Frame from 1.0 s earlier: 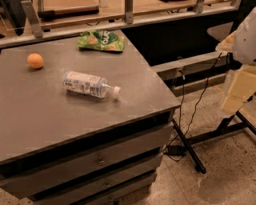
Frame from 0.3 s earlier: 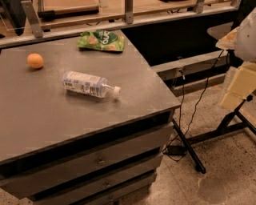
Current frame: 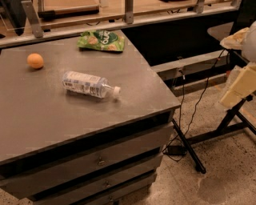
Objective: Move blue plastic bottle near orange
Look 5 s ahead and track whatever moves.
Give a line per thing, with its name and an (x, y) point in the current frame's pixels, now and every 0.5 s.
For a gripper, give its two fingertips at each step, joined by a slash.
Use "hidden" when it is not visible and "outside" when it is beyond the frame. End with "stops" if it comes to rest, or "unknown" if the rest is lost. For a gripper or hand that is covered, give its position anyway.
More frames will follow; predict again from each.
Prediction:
clear plastic bottle with blue label: (90, 85) (90, 85) (90, 85) (90, 85) (90, 85) (90, 85) (90, 85) (90, 85) (90, 85) (89, 85) (85, 78)
robot gripper with yellow fingers: (218, 107)/(221, 44) (197, 104)/(207, 46) (181, 99)/(195, 44) (173, 101)/(189, 47) (150, 107)/(167, 57) (128, 107)/(144, 61) (110, 106)/(123, 63) (101, 106)/(115, 65) (94, 105)/(110, 67) (92, 97)/(103, 76) (89, 88)/(97, 74)

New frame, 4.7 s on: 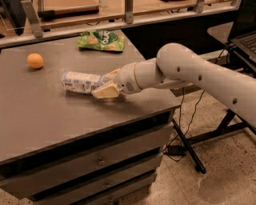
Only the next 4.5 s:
clear plastic bottle with blue label: (89, 84) (83, 75) (80, 69) (77, 66) (74, 63) (70, 62) (69, 62) (66, 62) stops
robot gripper with yellow fingers: (92, 94)/(101, 79) (87, 85)/(95, 72) (83, 79)/(91, 66) (79, 74)/(87, 62) (75, 71)/(83, 59) (72, 70)/(80, 58) (71, 70)/(79, 58) (69, 70)/(77, 58) (66, 73)/(77, 56) (64, 76)/(80, 54)

